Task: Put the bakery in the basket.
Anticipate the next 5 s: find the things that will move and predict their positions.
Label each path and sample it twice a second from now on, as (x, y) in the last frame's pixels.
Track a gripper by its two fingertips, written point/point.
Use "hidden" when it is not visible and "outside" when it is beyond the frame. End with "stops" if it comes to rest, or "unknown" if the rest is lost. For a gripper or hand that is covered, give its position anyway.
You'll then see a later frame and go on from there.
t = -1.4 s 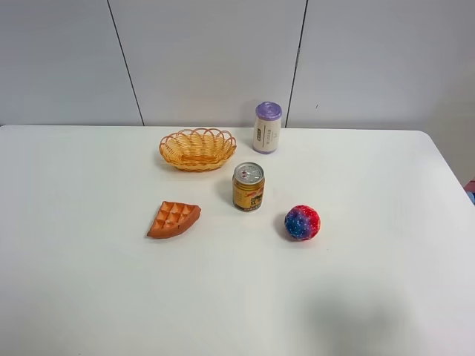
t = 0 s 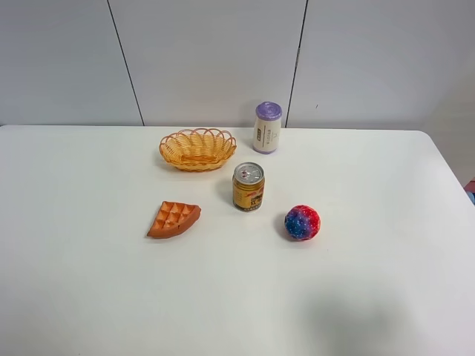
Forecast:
orange-brown waffle wedge: (174, 220) (174, 220) (174, 220) (174, 220) (174, 220) (174, 220) (174, 220) (174, 220) (173, 220) (173, 197) (175, 143)
black robot gripper: outside outside outside (174, 210)/(163, 199) (178, 217)/(164, 206) (181, 225)/(165, 212) (184, 233)/(166, 215) (186, 235)/(167, 216) (184, 236)/(169, 217) (183, 214)/(168, 197) (187, 161)/(170, 145)

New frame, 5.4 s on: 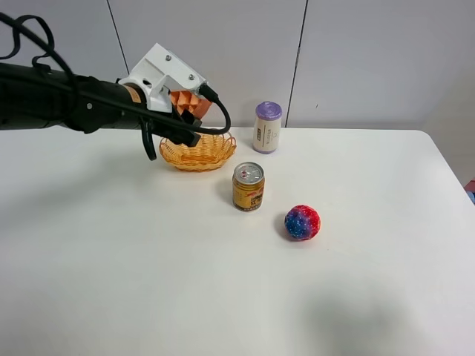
orange-brown waffle wedge: (187, 110) (208, 119) (203, 141) (199, 141) (199, 139) (203, 144) (205, 151) stops
black robot gripper: (197, 133)/(181, 116) (214, 142)/(200, 126) (204, 156)/(192, 145) (198, 158)/(188, 145) (197, 157)/(189, 144) (203, 156)/(190, 144) (207, 147)/(192, 137) (175, 123)/(165, 114) (53, 111)/(46, 102) outside outside

